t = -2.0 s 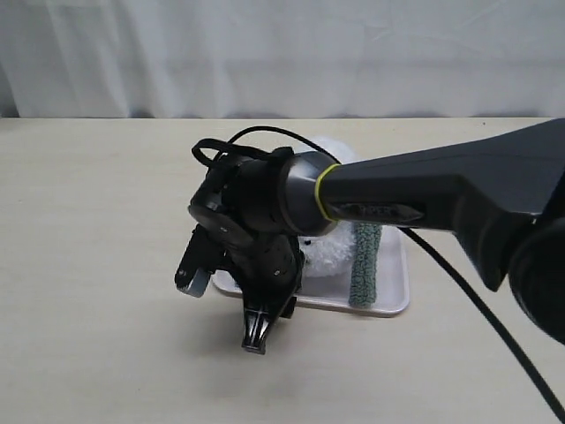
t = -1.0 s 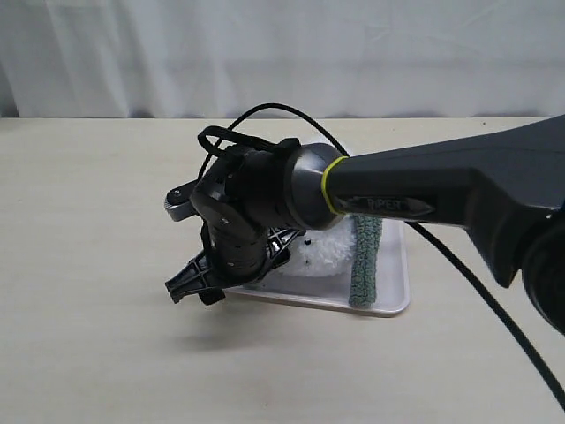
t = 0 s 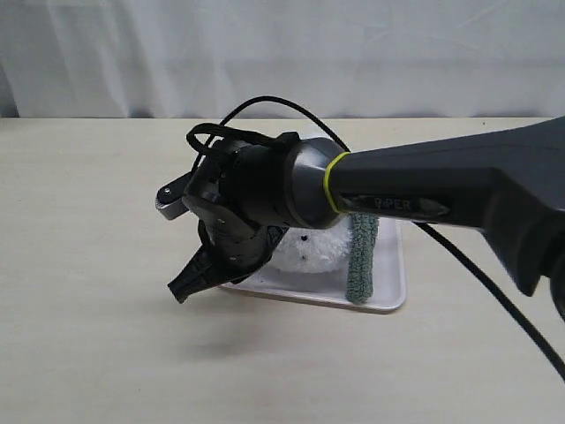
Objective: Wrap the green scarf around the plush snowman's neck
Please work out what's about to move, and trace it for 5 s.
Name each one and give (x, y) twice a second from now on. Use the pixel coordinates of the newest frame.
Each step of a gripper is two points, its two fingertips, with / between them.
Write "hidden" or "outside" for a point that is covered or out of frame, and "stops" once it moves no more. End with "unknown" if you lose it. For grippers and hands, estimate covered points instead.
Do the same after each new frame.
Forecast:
green scarf: (311, 231) (315, 231) (318, 231) (321, 231) stops
robot's right gripper: (241, 265)/(244, 263) (279, 261)/(282, 258) (297, 261)/(300, 258) (338, 290)/(340, 286) (322, 308)/(345, 279) (275, 220)/(281, 214) (276, 167)/(279, 165) (267, 184)/(270, 182) (263, 168)/(283, 159) (336, 195)/(385, 173) (356, 248)/(400, 238)

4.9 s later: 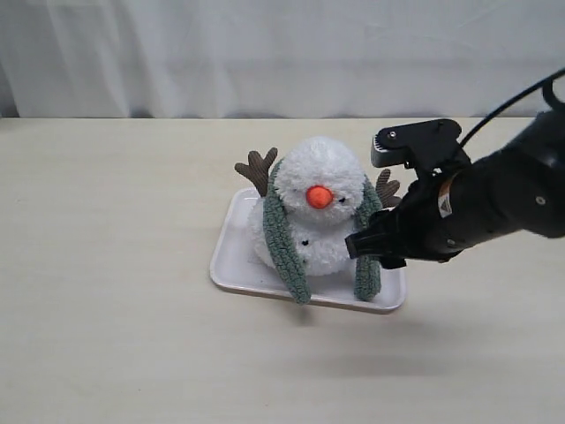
green scarf: (323, 231) (323, 231) (323, 231) (327, 231) (332, 231) (313, 231) stops
robot's right gripper: (368, 248)/(414, 238) (362, 273)/(403, 263) (357, 275)/(384, 267) (376, 265)/(379, 264) (389, 276)/(392, 276) (316, 260)/(320, 261) (303, 262)/(307, 262) (277, 274)/(307, 279) (276, 295)/(312, 298) (271, 301)/(304, 296) (274, 297)/(307, 292)

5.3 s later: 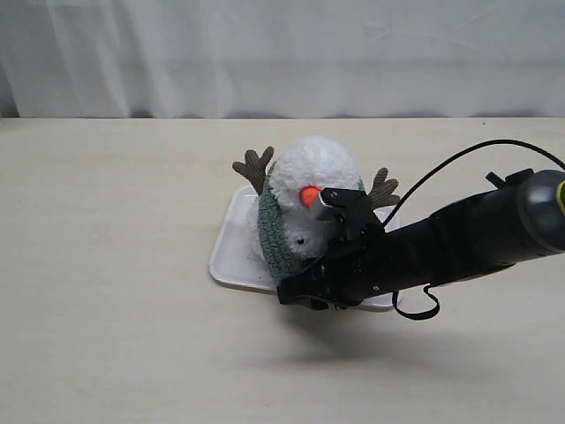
robot's right gripper: (277, 295)/(299, 291) (287, 293)/(290, 292) (250, 301)/(280, 300) (220, 344)/(248, 350) (225, 331)/(232, 326) (316, 210)/(319, 209) (369, 147)/(373, 147) (440, 88)/(444, 88) (541, 101)/(545, 100) (355, 121)/(358, 120) (400, 181)/(404, 180)

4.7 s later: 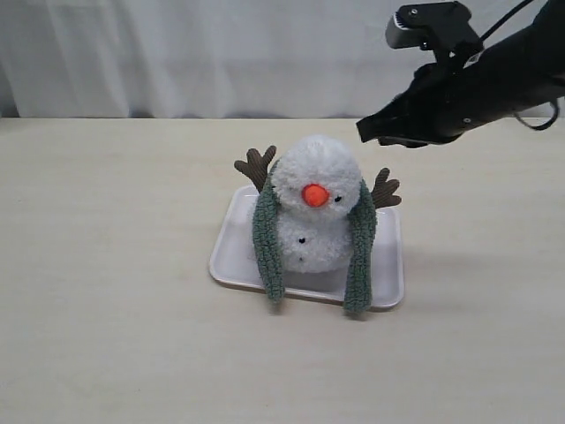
robot's right gripper: (380, 135)/(383, 135) (388, 205)/(391, 205) (370, 230)/(373, 230) (350, 227)/(353, 227) (339, 229)/(341, 229) (354, 181)/(356, 180) (537, 75)/(542, 75) outside stops

